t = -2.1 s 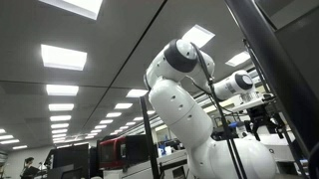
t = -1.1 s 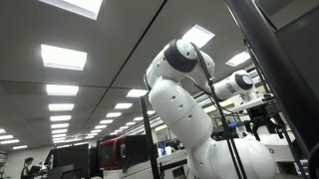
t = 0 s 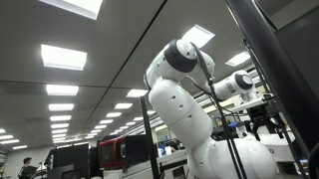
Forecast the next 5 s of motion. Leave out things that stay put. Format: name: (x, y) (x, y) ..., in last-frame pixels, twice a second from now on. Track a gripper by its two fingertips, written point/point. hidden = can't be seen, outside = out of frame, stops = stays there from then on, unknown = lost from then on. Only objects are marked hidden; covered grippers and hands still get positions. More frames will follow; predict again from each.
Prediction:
black robot gripper: (259, 141)/(282, 138) (256, 139)/(279, 138) (259, 139)/(282, 137) (260, 139)/(282, 137) (258, 140)/(277, 139) (258, 140)/(277, 139) (257, 139)/(278, 138) (256, 139)/(279, 138) (256, 139)/(279, 138) (253, 139)/(276, 138) (251, 138)/(274, 138)

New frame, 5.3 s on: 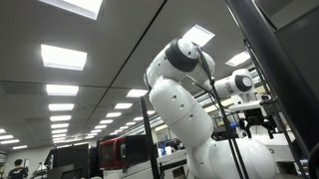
black robot gripper: (250, 138)/(272, 138) (251, 138)/(274, 138) (252, 139)/(273, 138) (253, 139)/(273, 139) (253, 139)/(272, 140) (252, 139)/(273, 139) (253, 139)/(272, 140) (258, 141)/(267, 141) (261, 141)/(265, 142) (257, 140)/(268, 141) (254, 139)/(271, 140)

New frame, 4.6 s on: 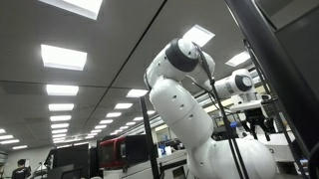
black robot gripper: (256, 140)/(269, 141) (254, 139)/(272, 140) (254, 139)/(278, 137) (248, 138)/(270, 139) (248, 138)/(271, 138) (254, 139)/(277, 137) (251, 138)/(274, 137) stops

